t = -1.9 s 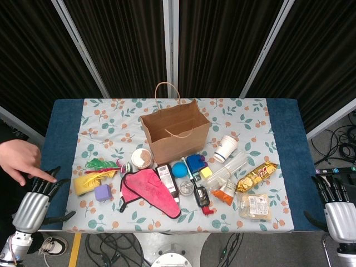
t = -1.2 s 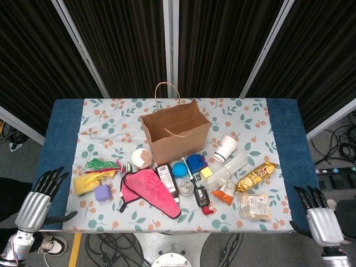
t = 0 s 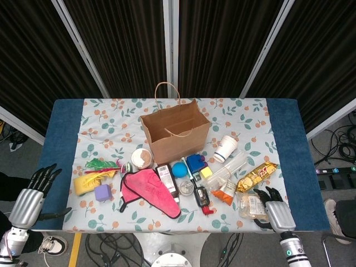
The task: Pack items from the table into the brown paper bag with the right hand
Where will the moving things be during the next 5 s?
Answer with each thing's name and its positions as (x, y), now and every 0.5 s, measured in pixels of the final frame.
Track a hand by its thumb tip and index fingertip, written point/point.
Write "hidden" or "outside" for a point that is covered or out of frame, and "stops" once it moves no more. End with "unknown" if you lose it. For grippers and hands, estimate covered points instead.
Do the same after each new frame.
clear wrapped bread packet: (254, 206) (260, 209) (268, 176) (204, 117) (171, 103) (179, 106) hidden hidden hidden hidden hidden
left robot hand: (71, 209)/(61, 170) (72, 209)/(62, 170) (73, 210)/(63, 170) (75, 205)/(66, 166) (74, 199)/(64, 161) (77, 200)/(68, 161) (77, 200)/(68, 161) (80, 201)/(71, 162) (83, 203)/(75, 164) (82, 202)/(73, 163) (80, 201)/(72, 162)
right robot hand: (255, 220)/(254, 190) (260, 220)/(258, 200) (269, 189)/(268, 166) (209, 132)/(205, 108) (173, 117)/(171, 93) (181, 122)/(185, 97) (176, 126)/(184, 92) (205, 127)/(211, 92) (262, 171)/(255, 142) (266, 185)/(255, 159) (259, 188)/(248, 165)

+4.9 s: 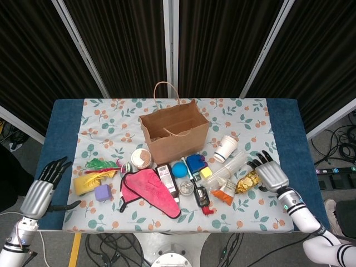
gold foil snack packet: (256, 177) (258, 181) (251, 176) (226, 117) (181, 113) (164, 118) (176, 127) (184, 131) stops
left robot hand: (80, 201)/(72, 162) (82, 201)/(73, 162) (82, 202)/(73, 164) (78, 201)/(69, 162) (76, 198)/(66, 159) (76, 197)/(65, 158) (78, 198)/(68, 159) (80, 200)/(71, 160) (79, 200)/(70, 161) (78, 200)/(68, 161) (77, 199)/(67, 161)
right robot hand: (259, 188)/(247, 163) (259, 189)/(250, 171) (256, 184)/(247, 164) (229, 130)/(229, 103) (183, 125)/(186, 101) (166, 126)/(169, 98) (179, 122)/(185, 88) (224, 150)/(220, 119) (238, 188)/(227, 163) (228, 199)/(215, 174) (224, 198)/(215, 179)

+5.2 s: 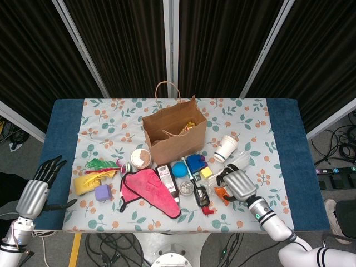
orange and white snack packet: (226, 192) (225, 181) (217, 129) (175, 107) (172, 128) (171, 136) stops
clear plastic sleeve: (228, 172) (225, 172) (225, 172) (225, 172) (225, 172) (225, 172) (225, 172) (225, 172) (225, 172) (227, 172) (226, 165)
right robot hand: (224, 197)/(217, 182) (225, 189)/(222, 177) (221, 141)/(219, 127) (178, 117)/(175, 103) (184, 116)/(184, 90) (216, 147)/(208, 122) (237, 184)/(222, 164) (231, 186)/(216, 169) (228, 184)/(214, 168) (226, 183)/(214, 168) (226, 177)/(214, 160)

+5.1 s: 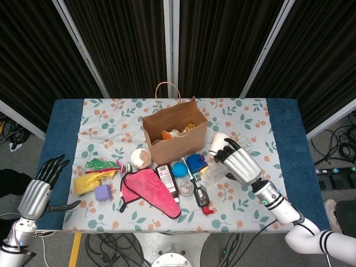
clear plastic sleeve: (225, 164) (194, 111) (159, 118) (158, 124) (162, 126) stops
white paper cup: (219, 146) (212, 143) (212, 143) (212, 143) (212, 143) (212, 143) (212, 143) (212, 143) (212, 143) (212, 144) (212, 147)
left robot hand: (80, 201)/(69, 161) (78, 199)/(67, 159) (76, 197)/(63, 157) (75, 197)/(63, 157) (77, 198)/(65, 158) (78, 201)/(67, 160) (79, 201)/(69, 161) (79, 201)/(69, 161) stops
right robot hand: (226, 175)/(215, 159) (200, 126)/(194, 99) (154, 125)/(161, 96) (159, 126)/(166, 86) (197, 122)/(205, 76) (248, 146)/(246, 107) (242, 156)/(244, 121) (228, 152)/(240, 119) (230, 149)/(237, 116) (217, 151)/(220, 120) (214, 160)/(213, 128)

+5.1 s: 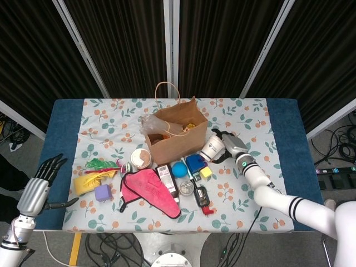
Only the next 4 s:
white paper cup: (212, 148) (219, 159) (221, 161) (221, 161) (221, 161) (223, 158) (234, 122) (198, 109) (186, 116)
right robot hand: (213, 162)/(212, 130) (235, 180)/(235, 145) (238, 177)/(236, 141) (228, 173)/(218, 141) (227, 174)/(215, 144) (230, 169)/(222, 144) (239, 137)/(238, 107) (205, 124)/(200, 93) (188, 126)/(181, 85)

